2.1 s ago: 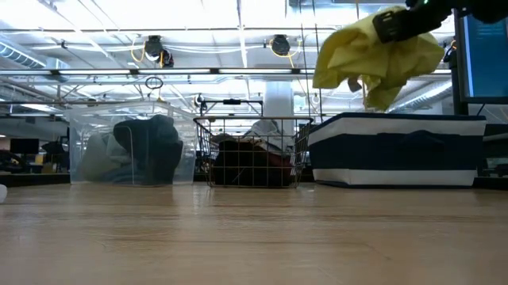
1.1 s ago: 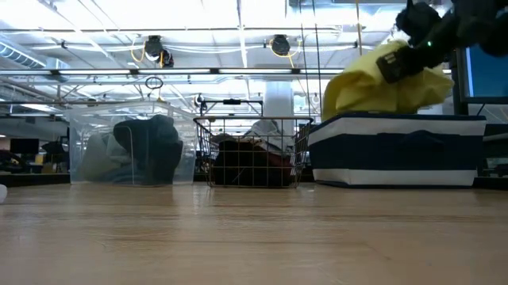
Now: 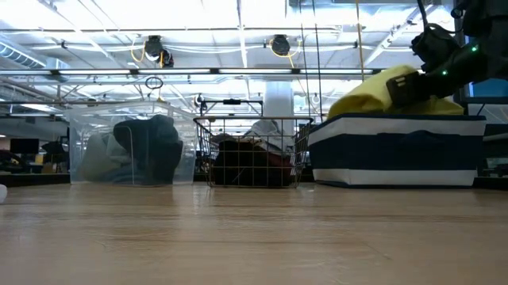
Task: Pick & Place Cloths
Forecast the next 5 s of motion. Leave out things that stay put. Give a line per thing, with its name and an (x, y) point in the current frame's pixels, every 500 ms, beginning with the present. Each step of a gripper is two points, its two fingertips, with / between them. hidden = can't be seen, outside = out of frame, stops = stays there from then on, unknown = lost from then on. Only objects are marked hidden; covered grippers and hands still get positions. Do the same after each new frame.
robot's right gripper: (406, 92)/(413, 89) (393, 90)/(408, 86) (390, 89)/(410, 86) (383, 74)/(400, 79) (366, 53)/(383, 59) (338, 54)/(348, 65) (325, 64)/(331, 74) (322, 41)/(320, 54) (330, 15)/(321, 32) stops

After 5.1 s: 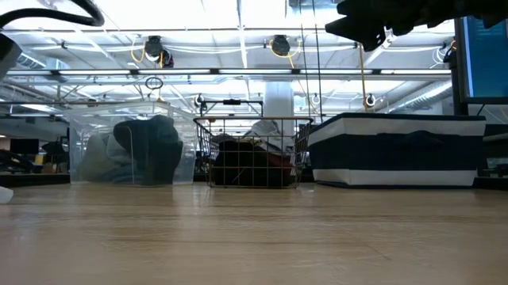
white lace cloth: (2, 194) (28, 162) (127, 103) (210, 99) (237, 94) (214, 89) (198, 81) (198, 70) (233, 29) (303, 21) (351, 38)
robot's left gripper: outside (9, 176)/(8, 176) outside outside outside outside outside outside outside outside outside
robot's right gripper: (330, 14)/(321, 32) (328, 6)/(320, 26) outside/(325, 1) outside outside outside outside outside outside outside outside

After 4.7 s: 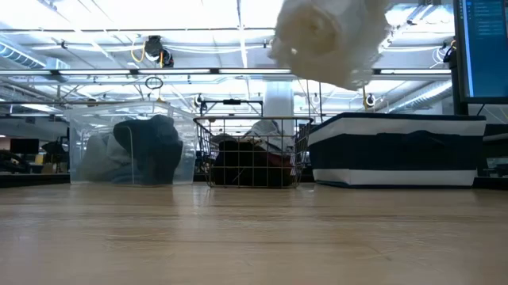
white lace cloth: (333, 24) (363, 48) (374, 64) (379, 84) (379, 105) (379, 123) hidden hidden (379, 129) stops
robot's right gripper: outside outside (359, 14)/(361, 12) (378, 41)/(381, 39) (375, 77)/(378, 76) (371, 127)/(373, 127) (372, 151)/(377, 151) (366, 141)/(380, 142) (364, 114)/(377, 119) (362, 75)/(368, 84) (372, 50)/(372, 51)

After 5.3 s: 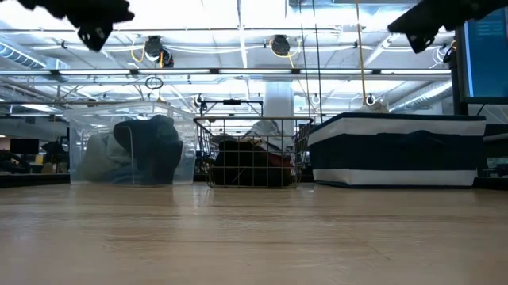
robot's left gripper: (133, 12)/(128, 3) (141, 30)/(141, 30) (131, 30)/(130, 28) (136, 69)/(135, 67) (131, 77)/(130, 75) stops
robot's right gripper: (385, 30)/(385, 30) outside (420, 40)/(420, 40) (419, 69)/(419, 69) (424, 79)/(424, 79) (418, 82)/(418, 82) (413, 71)/(413, 71) stops

